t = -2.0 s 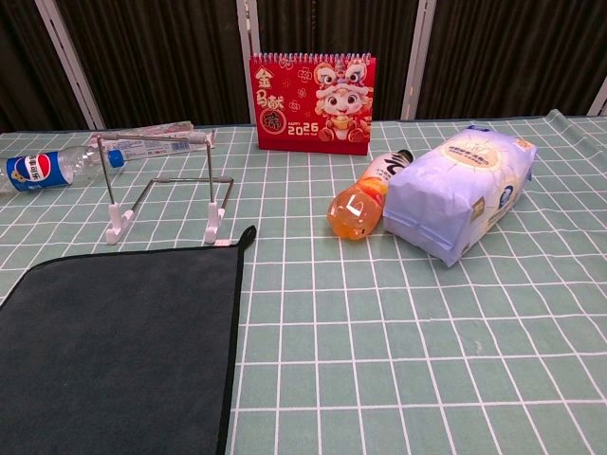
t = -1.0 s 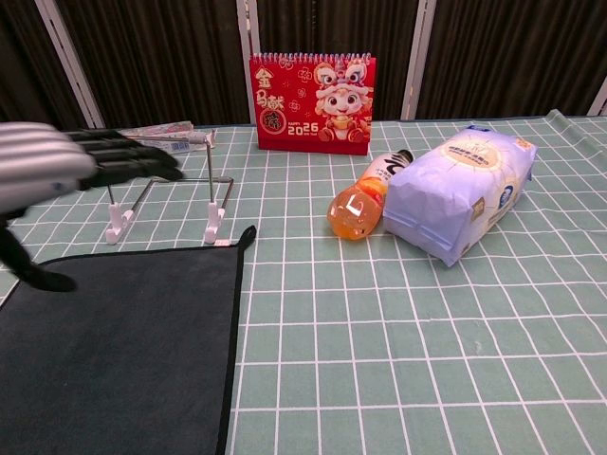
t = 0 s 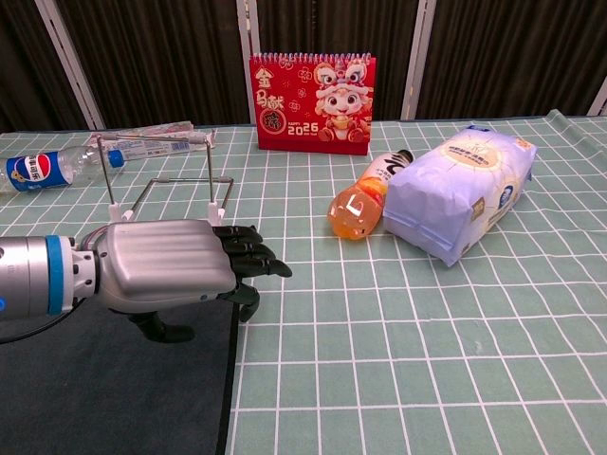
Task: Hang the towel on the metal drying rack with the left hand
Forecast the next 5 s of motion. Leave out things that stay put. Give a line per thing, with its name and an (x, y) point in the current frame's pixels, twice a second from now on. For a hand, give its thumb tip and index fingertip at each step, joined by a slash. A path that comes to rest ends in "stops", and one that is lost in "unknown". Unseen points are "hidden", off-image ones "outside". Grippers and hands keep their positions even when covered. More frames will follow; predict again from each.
blue and gray towel: (106, 355) (106, 355) (106, 355) (106, 355) (106, 355) (102, 355) (95, 355) (79, 352) (62, 351) (53, 346) (49, 342)
left robot hand: (193, 334)/(244, 319) (201, 342)/(247, 331) (202, 347)/(240, 337) (199, 342)/(230, 334) (209, 348)/(242, 337) (199, 344)/(209, 338) (161, 339)/(171, 334) (78, 353)/(97, 345) (18, 358)/(43, 351) (2, 357)/(7, 349) (0, 352)/(0, 343)

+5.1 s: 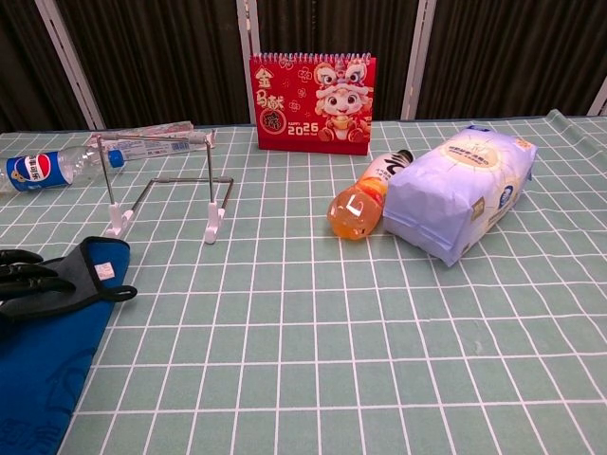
left robot hand: (0, 351)/(0, 341) (0, 352)/(0, 342) (0, 349)/(2, 332) (0, 326)/(13, 272) (0, 288)/(43, 207) (20, 303)/(109, 223) (60, 310)/(139, 233) (63, 301)/(123, 250) (62, 292)/(91, 277) (62, 286)/(92, 271) (51, 277)/(74, 270)

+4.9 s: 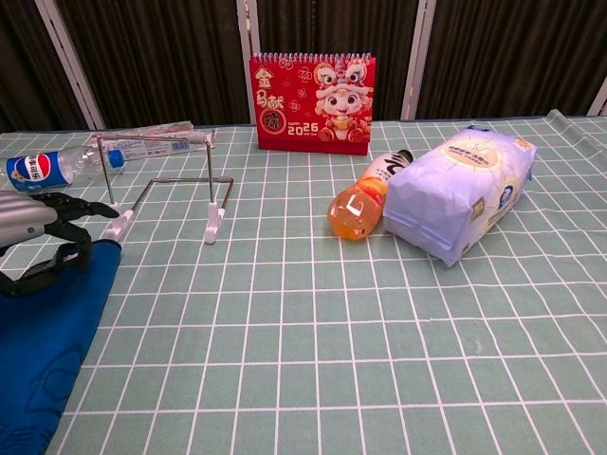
left robot hand: (55, 280)/(81, 270) (36, 267)/(46, 268) (0, 258)/(5, 253) (16, 255)/(46, 235) (52, 256)/(88, 230) (82, 261)/(114, 239) (86, 271)/(115, 244) (84, 273)/(112, 244) (87, 274)/(109, 246) (85, 277)/(101, 252) (83, 276)/(98, 252)

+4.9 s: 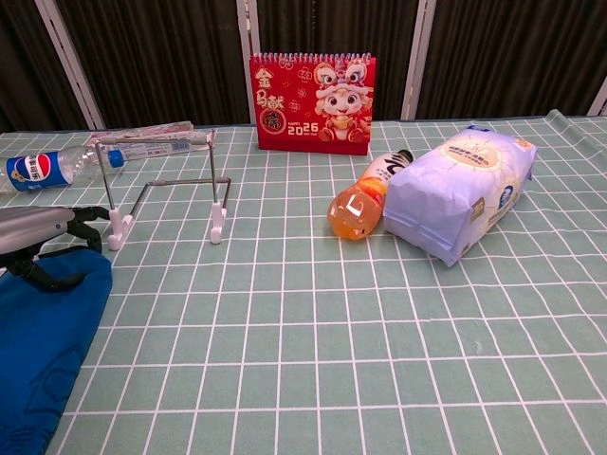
blue and gray towel: (44, 337) (45, 337) (43, 339) (43, 337) (49, 325) (69, 274) (105, 177) (105, 135) (126, 124) (137, 145) (145, 167)
left robot hand: (82, 277)/(97, 253) (87, 275)/(105, 246) (77, 278)/(88, 254) (64, 274)/(77, 249) (54, 227)/(68, 199) (56, 161)/(70, 130) (77, 80)/(89, 43) (88, 42)/(100, 9) (119, 33)/(129, 6) (147, 63)/(159, 36) (171, 101)/(188, 65)

